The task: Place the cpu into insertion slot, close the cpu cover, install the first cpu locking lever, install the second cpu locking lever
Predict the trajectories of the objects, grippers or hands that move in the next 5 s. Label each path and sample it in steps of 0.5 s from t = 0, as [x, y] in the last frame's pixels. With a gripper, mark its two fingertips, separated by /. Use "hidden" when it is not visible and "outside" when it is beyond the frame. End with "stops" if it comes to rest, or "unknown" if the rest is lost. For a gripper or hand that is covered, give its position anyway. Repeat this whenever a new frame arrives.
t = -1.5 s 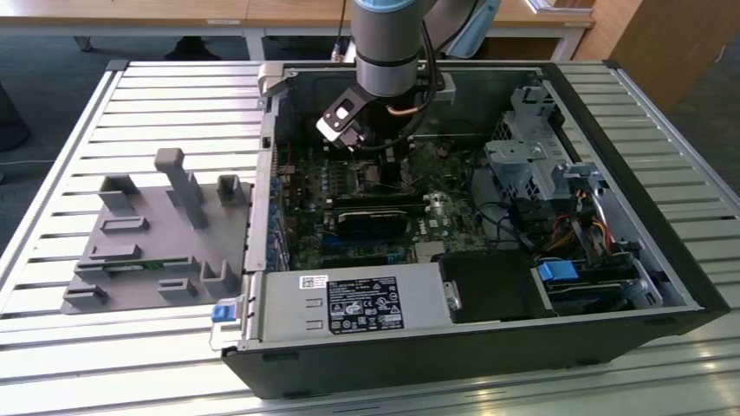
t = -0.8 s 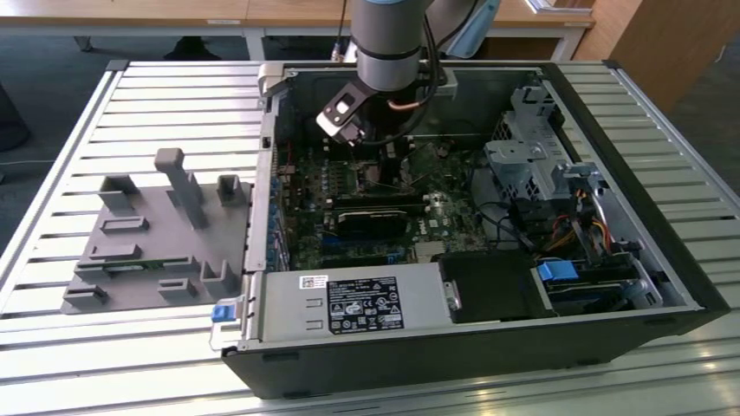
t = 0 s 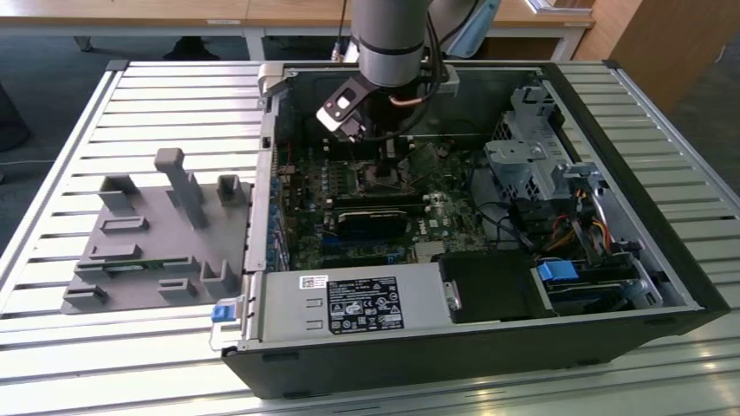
gripper: [382, 184]/[381, 172] [382, 179]/[381, 176] [381, 176]/[381, 176] [382, 175]/[382, 175] [382, 174]/[382, 174] [382, 172]/[382, 172] [382, 169]/[382, 168] [383, 161]/[383, 161] stops

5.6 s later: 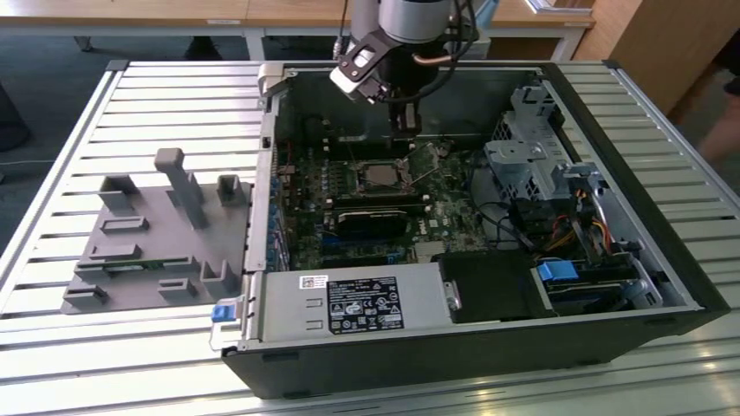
gripper: [396, 157]/[396, 157] [408, 157]/[408, 157] [412, 158]/[411, 158] [416, 158]/[416, 158] [420, 157]/[420, 157] [424, 156]/[423, 156] [428, 156]/[428, 156] [432, 156]/[432, 156] [435, 156]/[435, 156] stops

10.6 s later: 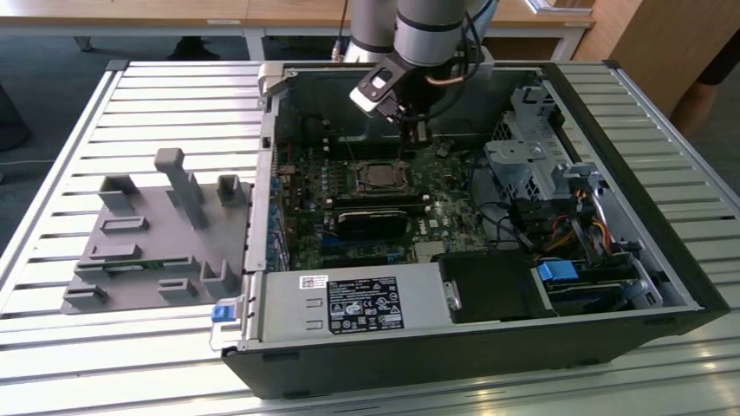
metal CPU socket cover: [401, 158] [390, 168] [382, 176] stops
gripper: [405, 165]/[405, 165] [401, 166]/[401, 166] [397, 166]/[397, 166] [393, 167]/[393, 166] [388, 167]/[388, 167] [384, 167]/[384, 167] [380, 167]/[380, 167] [380, 167]/[380, 167] [380, 166]/[380, 166] [381, 161]/[380, 160] [382, 152]/[381, 152]

